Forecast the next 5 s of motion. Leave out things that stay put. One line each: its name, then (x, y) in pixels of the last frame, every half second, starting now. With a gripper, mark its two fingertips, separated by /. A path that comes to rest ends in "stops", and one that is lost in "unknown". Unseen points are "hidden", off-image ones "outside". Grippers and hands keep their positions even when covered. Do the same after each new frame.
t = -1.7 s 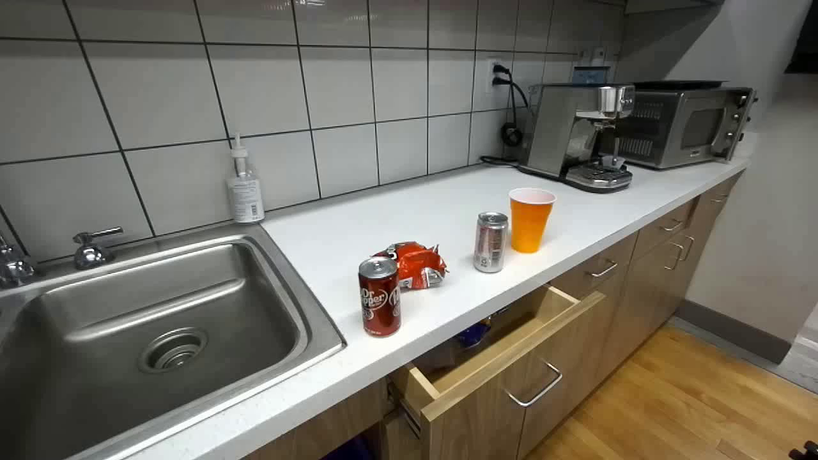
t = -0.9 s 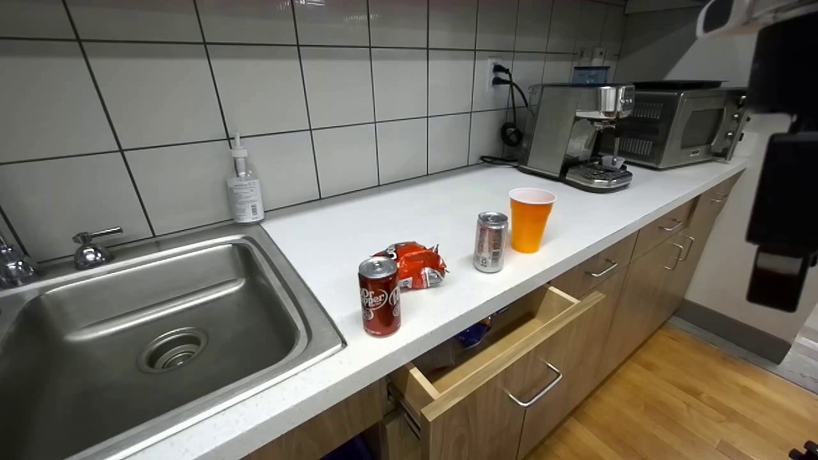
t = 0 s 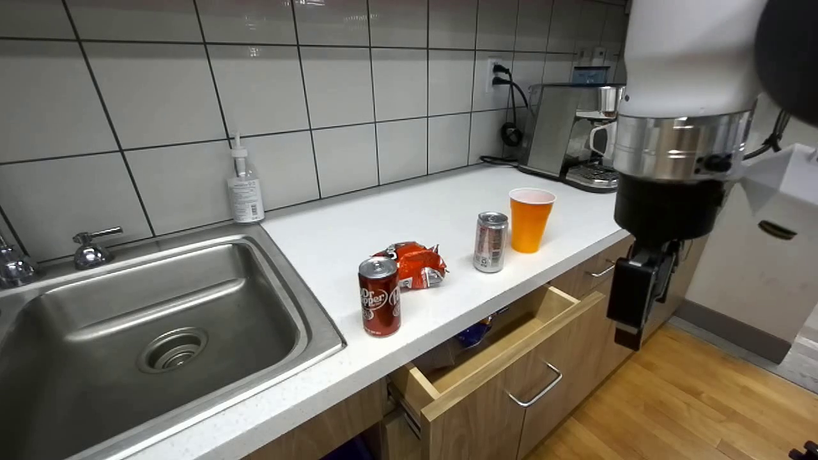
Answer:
gripper: (648, 298)/(628, 343) (592, 296)/(567, 331) (550, 291)/(522, 320) (531, 300)/(501, 325) (528, 306)/(498, 331) (528, 306)/(497, 330) (527, 312)/(497, 337) (521, 324)/(492, 351) (518, 329)/(489, 356) (518, 335)/(489, 362) (522, 338)/(492, 364)

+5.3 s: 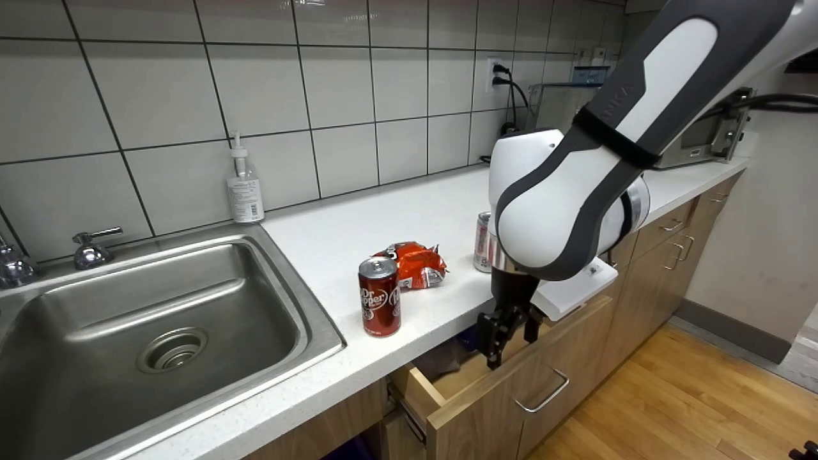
wooden drawer: (501, 374) (504, 377) (513, 381) (529, 385) (541, 387) stops
blue Doritos bag: (464, 326) (469, 329) (481, 337) (502, 350) (518, 360) (524, 364) stops
brown towel: (421, 339) (425, 342) (434, 351) (451, 365) (465, 378) (470, 383) stops
gripper: (527, 342)/(496, 369) (532, 346)/(501, 373) (545, 356)/(513, 384) (569, 382)/(535, 415) (595, 406)/(559, 441) (602, 406)/(564, 441) (590, 380)/(551, 410) (566, 337)/(525, 360) (550, 303)/(509, 320) (546, 274)/(503, 286) (544, 262)/(504, 274)

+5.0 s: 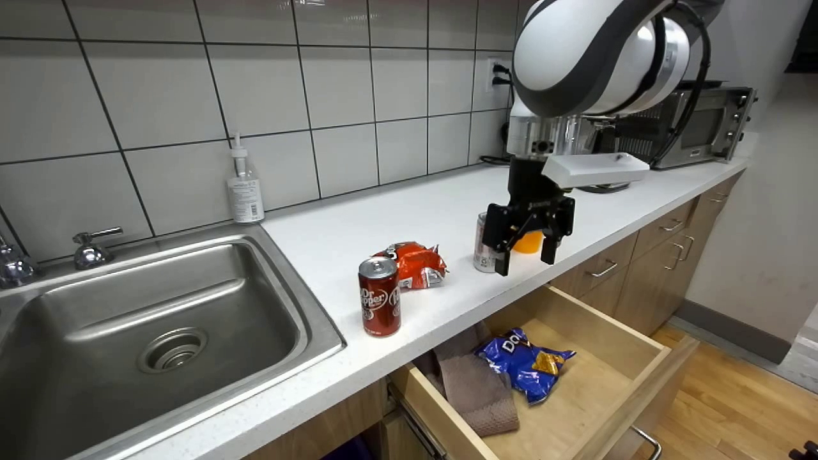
silver soda can: (489, 241) (489, 241) (489, 241) (489, 241) (489, 241) (489, 241) (489, 241) (489, 241) (490, 242) (496, 243) (514, 250)
gripper: (544, 262)/(504, 274) (543, 261)/(500, 271) (536, 242)/(490, 247) (538, 229)/(491, 232) (528, 229)/(481, 230) (519, 231)/(474, 233) (511, 235)/(475, 237) (508, 237)/(478, 238) (507, 237)/(478, 239) (512, 235)/(482, 237) (533, 238)/(501, 241)

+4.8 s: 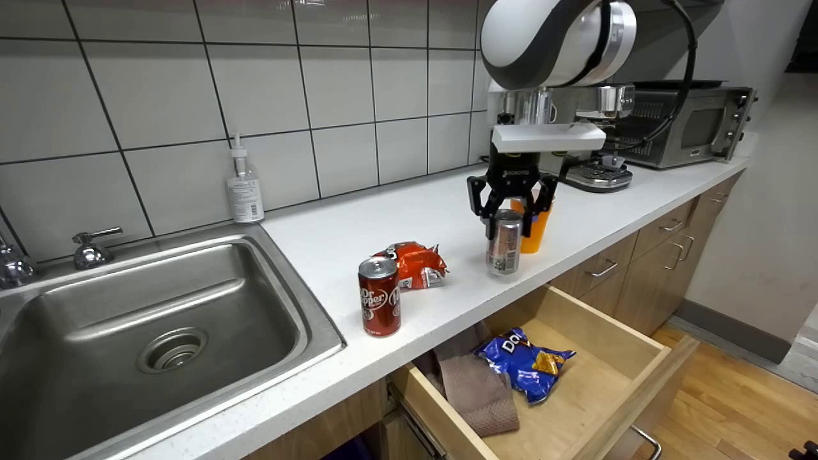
silver soda can: (505, 243) (528, 260) (549, 294) (562, 323) (568, 336) (559, 359) (545, 383) (540, 398) (539, 406) stops
gripper: (524, 235)/(492, 238) (548, 251)/(515, 255) (572, 286)/(537, 292) (585, 314)/(550, 323) (591, 324)/(556, 335) (582, 345)/(548, 358) (565, 370)/(532, 384) (559, 386)/(527, 401) (558, 396)/(526, 411) (561, 393)/(522, 412) (564, 384)/(516, 407)

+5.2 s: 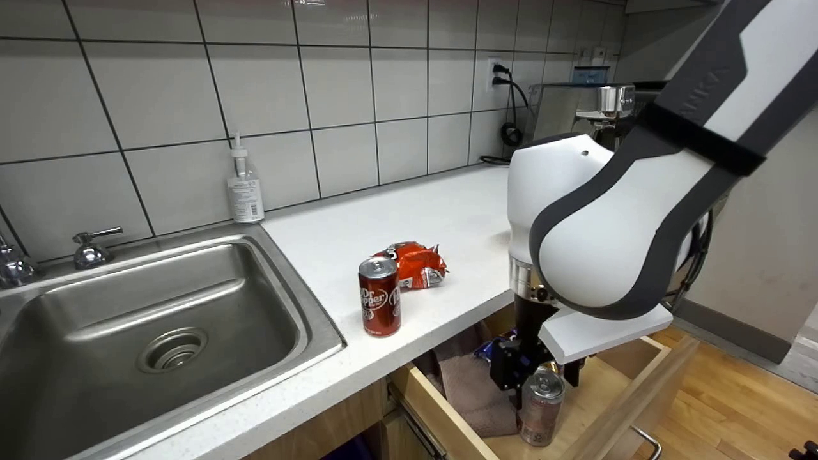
gripper: (566, 381)/(518, 404) (568, 357)/(518, 378) (560, 329)/(509, 346) (561, 332)/(510, 349) (561, 332)/(510, 349) (561, 332)/(510, 349) (561, 332)/(510, 349) (553, 320)/(503, 338) (526, 294)/(478, 314) (490, 272)/(441, 295) (454, 253)/(404, 275)

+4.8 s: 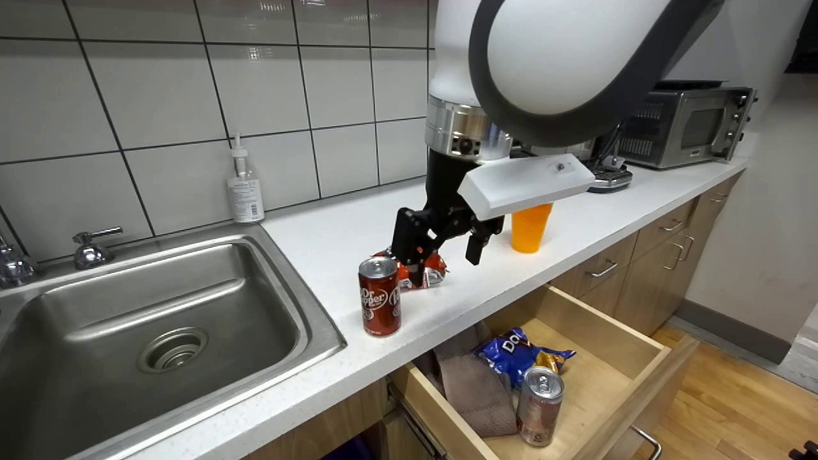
red Dr Pepper can: (380, 296) (380, 296) (380, 296) (380, 296) (380, 296) (380, 296) (380, 296) (381, 296) (391, 291) (424, 284) (478, 288)
gripper: (468, 260)/(418, 281) (437, 246)/(386, 266) (410, 243)/(358, 262) (395, 254)/(343, 275) (396, 268)/(347, 289) (402, 280)/(354, 303) (397, 288)/(363, 304) (396, 288)/(364, 304) (401, 284)/(369, 301) (435, 274)/(403, 290) (490, 278)/(460, 292)

